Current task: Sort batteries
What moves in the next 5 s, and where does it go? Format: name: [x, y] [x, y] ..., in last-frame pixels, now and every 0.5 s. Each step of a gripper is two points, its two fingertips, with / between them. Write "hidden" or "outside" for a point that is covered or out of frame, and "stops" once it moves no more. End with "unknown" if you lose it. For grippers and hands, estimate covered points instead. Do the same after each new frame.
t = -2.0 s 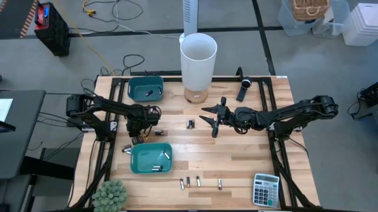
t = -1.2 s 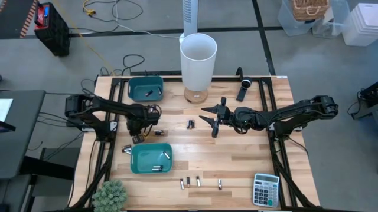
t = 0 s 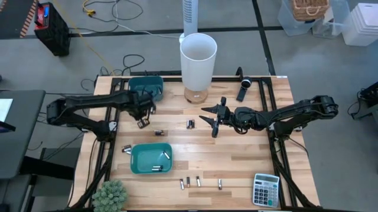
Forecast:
robot's left gripper: [141, 113]/[142, 114] [157, 106]/[158, 108] [154, 94]/[155, 95] [151, 88]/[153, 91] [158, 84]/[162, 88] [170, 94]/[172, 98] [166, 100]/[167, 106] [165, 105]/[167, 111] stops
robot's right gripper: [199, 116]/[202, 108] [199, 116]/[202, 108] [199, 116]/[202, 109] [199, 116]/[202, 108] [202, 125]/[204, 118] [209, 161]/[210, 154] [216, 176]/[219, 169] [216, 183]/[222, 176] [218, 183]/[226, 177] [217, 184]/[225, 179] [219, 184]/[224, 180]

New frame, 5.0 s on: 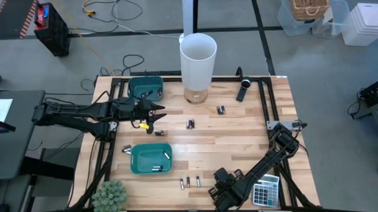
slim silver battery: hidden hidden hidden hidden hidden hidden [165, 163] [160, 154] [155, 159] [148, 165] [140, 161]
slim silver battery: [166, 155] [166, 155] [166, 155] [166, 155] [166, 155] [166, 155] [166, 155] hidden hidden [160, 158] [158, 161]
robot's left gripper: [165, 108]/[167, 114] [165, 108]/[167, 114] [165, 108]/[167, 114] [165, 108]/[167, 114] [165, 108]/[167, 114] [165, 108]/[167, 114] [160, 110]/[161, 117] [152, 107]/[154, 113] stops
robot's right gripper: [219, 184]/[224, 180] [220, 182]/[222, 181] [220, 180]/[221, 178] [218, 177]/[220, 176] [202, 172]/[203, 170] [184, 167]/[184, 165] [164, 161]/[164, 159] [160, 156]/[160, 153] [159, 156]/[159, 153] [161, 157]/[161, 147] [184, 131]/[186, 123]

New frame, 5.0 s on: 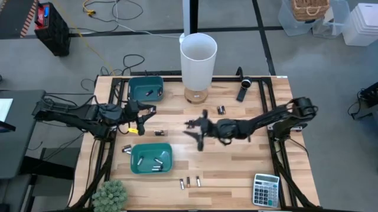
slim silver battery: [158, 161] [162, 154] [164, 151] stops
robot's left gripper: [154, 106]/[156, 112] [157, 102]/[160, 106] [161, 104]/[164, 108] [147, 108]/[151, 111] [144, 109]/[148, 112] [146, 108]/[150, 111] [144, 108]/[148, 111] [146, 110]/[150, 112] [147, 111]/[149, 111] stops
robot's right gripper: [184, 131]/[186, 123] [195, 114]/[198, 106] [196, 121]/[198, 113] stops

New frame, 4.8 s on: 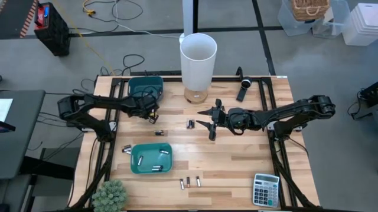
black and copper battery: hidden hidden hidden [164, 141] [165, 119] hidden hidden hidden hidden hidden hidden
robot's left gripper: [146, 111]/[147, 112] [148, 110]/[149, 111] [158, 120]/[158, 121] [161, 140]/[160, 142] [162, 119]/[163, 120] [153, 91]/[154, 91] [149, 86]/[152, 87] [153, 89]/[159, 92] [166, 97]/[169, 102] [167, 97]/[171, 103] [165, 103]/[168, 109]
robot's right gripper: [196, 120]/[198, 112] [196, 120]/[198, 112] [196, 120]/[198, 112] [196, 120]/[198, 112] [196, 120]/[198, 112] [196, 120]/[198, 112] [196, 120]/[198, 111] [196, 120]/[198, 112] [202, 123]/[204, 116] [200, 157]/[201, 150] [195, 179]/[197, 170]

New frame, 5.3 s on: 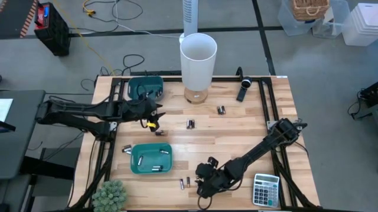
slim silver battery: hidden hidden hidden hidden hidden hidden hidden hidden [194, 190] [190, 186] [168, 166]
robot's left gripper: [163, 106]/[166, 113] [162, 109]/[165, 116] [162, 108]/[165, 115] [162, 108]/[164, 115] [162, 108]/[164, 115] [161, 108]/[164, 115] [161, 108]/[164, 115] [161, 109]/[164, 115] [161, 109]/[164, 115] [160, 108]/[163, 114] [151, 110]/[154, 117]
robot's right gripper: [195, 182]/[199, 173] [196, 181]/[200, 172] [196, 182]/[201, 173] [195, 182]/[200, 174] [199, 177]/[202, 174] [200, 175]/[201, 174] [199, 174]/[199, 172] [196, 173]/[196, 172] [195, 186]/[194, 184] [190, 186]/[189, 183] [162, 165]/[162, 163]

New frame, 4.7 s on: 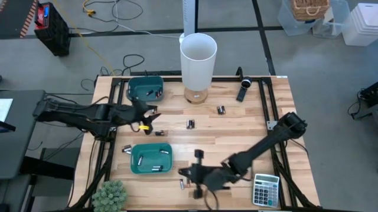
slim silver battery: [179, 171] [160, 162] [154, 156] [153, 155] [153, 153] [154, 152] [154, 152] [154, 152] [154, 152] [154, 152] hidden
robot's left gripper: [157, 107]/[160, 113] [149, 112]/[152, 119] [148, 111]/[150, 118] [147, 110]/[150, 117] [150, 105]/[154, 112] [154, 106]/[159, 111] [158, 108]/[163, 113] [171, 118]/[173, 125] [176, 132]/[177, 139] [176, 137]/[177, 144] [174, 139]/[176, 146]
robot's right gripper: [179, 173]/[180, 170] [156, 159]/[156, 157] [153, 162]/[153, 152] [175, 138]/[177, 129] [199, 127]/[202, 119] [206, 126]/[208, 118] [204, 139]/[205, 130] [204, 146]/[204, 137] [201, 165]/[199, 156] [193, 178]/[189, 169] [192, 187]/[186, 179]

